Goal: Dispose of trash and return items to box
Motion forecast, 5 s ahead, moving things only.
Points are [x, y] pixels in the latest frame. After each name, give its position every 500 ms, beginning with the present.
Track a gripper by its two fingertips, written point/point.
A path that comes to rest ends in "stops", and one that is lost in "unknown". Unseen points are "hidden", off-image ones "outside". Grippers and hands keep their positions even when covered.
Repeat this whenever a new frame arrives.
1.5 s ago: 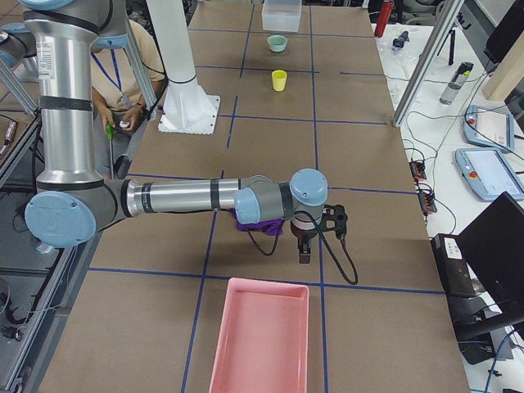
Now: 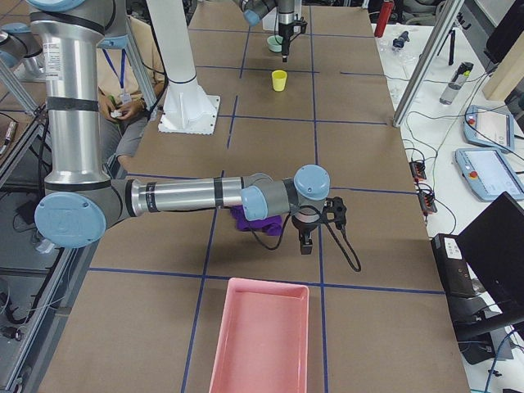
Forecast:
yellow cup: [279, 80] [279, 80] [280, 80] [281, 78] hidden hidden hidden hidden hidden [285, 14] [284, 14]
left gripper: [285, 62]/[285, 58] [283, 71]/[283, 67] [282, 75]/[282, 72] [282, 73]/[282, 71] outside outside outside outside outside [287, 10]/[287, 7] outside
right gripper: [306, 254]/[306, 249] [305, 256]/[305, 251] [305, 257]/[305, 252] [305, 258]/[305, 253] [305, 252]/[305, 247] [305, 245]/[305, 240] [304, 239]/[305, 234] [302, 235]/[303, 230] [299, 232]/[301, 227] [296, 228]/[297, 223] [273, 224]/[274, 218]

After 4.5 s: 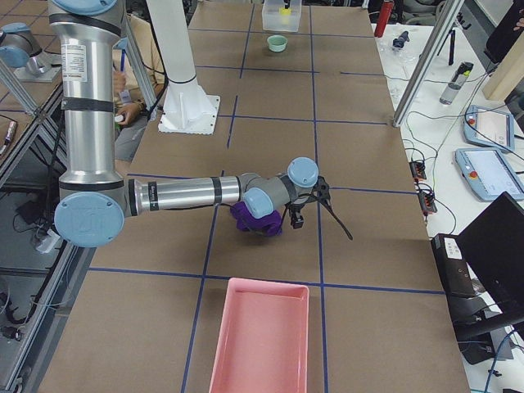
purple cloth: [257, 219] [257, 219] [257, 219] [260, 218] [269, 211] [276, 229] [279, 267] [272, 309] [265, 344] stops
left gripper: [287, 10]/[287, 7] outside outside outside [296, 20]/[296, 17] [295, 21]/[295, 18] [291, 23]/[291, 19] [286, 30]/[286, 27] [282, 38]/[282, 34] stops
right gripper: [297, 228]/[299, 223] [274, 225]/[275, 218] [258, 223]/[259, 216] [258, 222]/[259, 216] [265, 208]/[266, 204] [266, 224]/[268, 219] [262, 264]/[266, 259] [257, 310]/[261, 304] [255, 341]/[258, 335] [265, 302]/[268, 296] [275, 263]/[277, 258]

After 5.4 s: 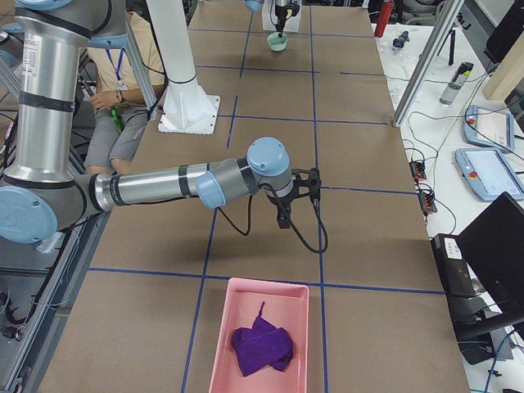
light green bowl: [278, 42] hidden hidden hidden hidden hidden [286, 8] stops
right gripper: [284, 228]/[286, 223] [279, 212]/[280, 208] [275, 201]/[276, 197] [274, 201]/[275, 197] [274, 201]/[275, 196] [274, 201]/[275, 196] [277, 202]/[278, 197] [283, 204]/[284, 199] [286, 217]/[286, 212] [286, 234]/[287, 229] [287, 251]/[288, 246]

